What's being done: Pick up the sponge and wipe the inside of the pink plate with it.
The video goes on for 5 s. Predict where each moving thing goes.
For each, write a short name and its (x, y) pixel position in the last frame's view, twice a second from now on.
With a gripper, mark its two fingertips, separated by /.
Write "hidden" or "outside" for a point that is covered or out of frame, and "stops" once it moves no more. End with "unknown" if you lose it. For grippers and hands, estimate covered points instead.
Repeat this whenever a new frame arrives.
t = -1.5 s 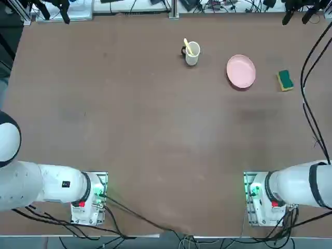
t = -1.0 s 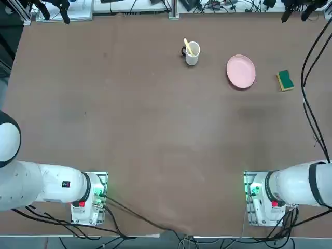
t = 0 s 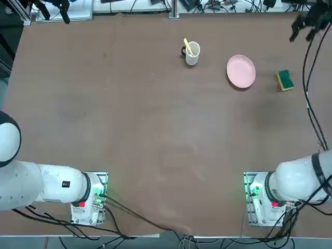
green and yellow sponge: (285, 80) (285, 80) (285, 80) (285, 80) (285, 80) (286, 79) (286, 75) (279, 69) (264, 68) (248, 68) (242, 71)
right gripper: (291, 41)/(308, 40) (287, 54)/(303, 53) (284, 67)/(298, 67) (281, 77)/(294, 77) (279, 81)/(292, 80) (278, 81)/(290, 79) (278, 77)/(290, 74) (272, 70)/(283, 68) (257, 70)/(268, 68) (242, 69)/(252, 67) (236, 71)/(246, 70)

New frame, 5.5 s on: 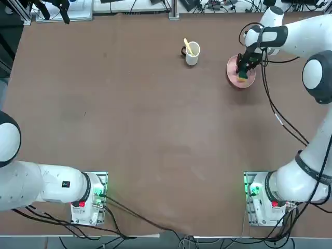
green and yellow sponge: (242, 72) (244, 74) (248, 74) (249, 74) (243, 71) (239, 70) (237, 72) (239, 75) (245, 76) (248, 74) (245, 71)
right gripper: (237, 73)/(247, 72) (238, 74)/(248, 73) (243, 76)/(253, 75) (243, 76)/(254, 73) (238, 72)/(248, 70) (233, 71)/(243, 68) (231, 74)/(241, 71) (233, 77)/(243, 74) (239, 78)/(249, 75) (243, 76)/(253, 74) (239, 72)/(249, 69)

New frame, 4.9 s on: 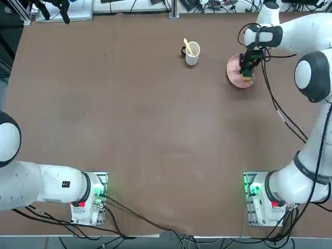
green and yellow sponge: (247, 72) (240, 69) (234, 69) (236, 73) (240, 76) (245, 76) (247, 74) (245, 71) (241, 67) (244, 64) (259, 61)
right gripper: (241, 73)/(251, 70) (233, 70)/(244, 68) (229, 70)/(239, 68) (230, 75)/(241, 73) (234, 78)/(245, 76) (240, 78)/(250, 75) (242, 75)/(251, 72) (239, 72)/(249, 69) (236, 69)/(246, 66) (238, 66)/(248, 63) (253, 63)/(264, 61)

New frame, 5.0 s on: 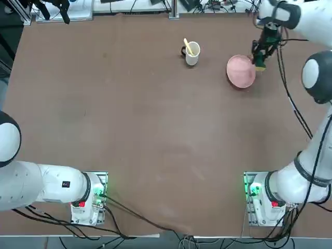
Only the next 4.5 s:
green and yellow sponge: (259, 61) (273, 68) (280, 77) (283, 81) stops
right gripper: (253, 63)/(264, 61) (266, 70)/(277, 67) (274, 79)/(285, 76) (277, 84)/(288, 81) (275, 84)/(288, 82) (276, 74)/(290, 74) (281, 52)/(296, 51) (278, 27)/(295, 28) (284, 15)/(302, 15) (289, 9)/(308, 8)

